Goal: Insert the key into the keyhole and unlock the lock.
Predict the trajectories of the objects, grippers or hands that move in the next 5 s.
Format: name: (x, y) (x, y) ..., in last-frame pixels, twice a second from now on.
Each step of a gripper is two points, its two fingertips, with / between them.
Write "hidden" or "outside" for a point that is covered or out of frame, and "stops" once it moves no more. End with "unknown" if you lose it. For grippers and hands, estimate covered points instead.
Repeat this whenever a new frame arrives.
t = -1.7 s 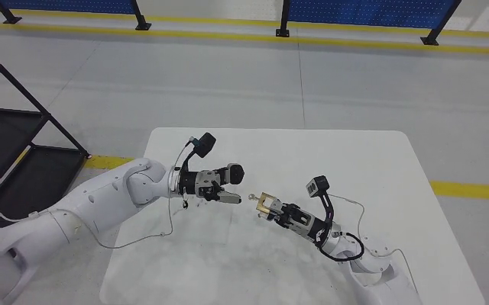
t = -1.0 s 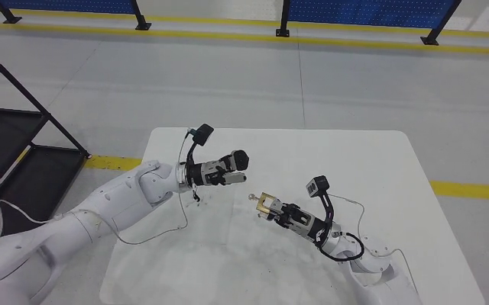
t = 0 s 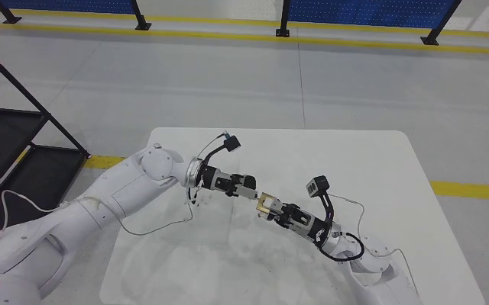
robot's left gripper: (254, 188)/(255, 195) (251, 196)/(253, 197) (248, 202)/(249, 186) (254, 199)/(254, 191) (255, 195)/(255, 192) (255, 197)/(255, 194) (256, 197)/(256, 196) (258, 198)/(258, 197) (256, 200)/(256, 200) (258, 202)/(258, 202) (260, 201)/(260, 201)

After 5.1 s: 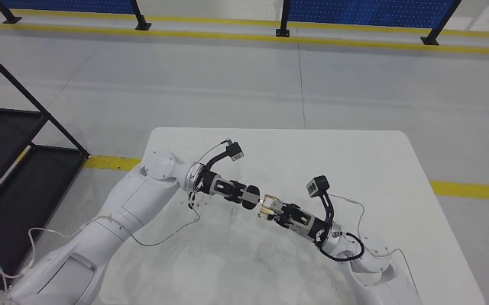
robot's left gripper: (261, 201)/(261, 201) (259, 200)/(259, 201) (259, 198)/(259, 198) (258, 198)/(258, 198) (260, 199)/(260, 199) (261, 199)/(261, 199) (253, 197)/(251, 189) (254, 204)/(254, 190) (253, 209)/(251, 191) (257, 203)/(257, 197) (260, 201)/(261, 199)

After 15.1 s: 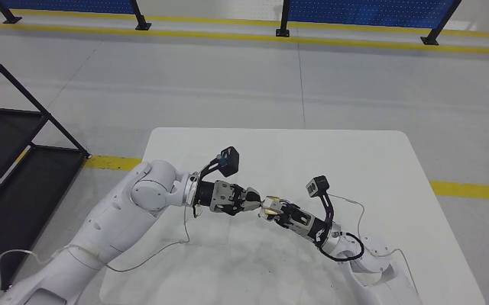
brass padlock: (275, 207) (277, 207) (277, 207) (277, 206) (277, 206) (277, 206) (277, 206) (275, 208) (270, 212) (265, 215) (267, 214)
silver key: (262, 203) (262, 204) (262, 204) (262, 204) (262, 205) (262, 205) (262, 206) (260, 209) (257, 214) stops
robot's left gripper: (262, 205)/(262, 205) (262, 206)/(262, 207) (262, 206)/(262, 207) (261, 208)/(261, 209) (261, 209)/(261, 209) (261, 208)/(261, 208) (254, 186)/(256, 223) (231, 172)/(237, 220) stops
robot's right gripper: (263, 202)/(263, 202) (263, 202)/(263, 202) (263, 202)/(263, 202) (263, 202)/(263, 202) (263, 202)/(263, 202) (263, 202)/(263, 202) (263, 202)/(263, 202) (263, 202)/(263, 202) (260, 204)/(260, 204) (252, 216)/(253, 216) (257, 216)/(258, 217)

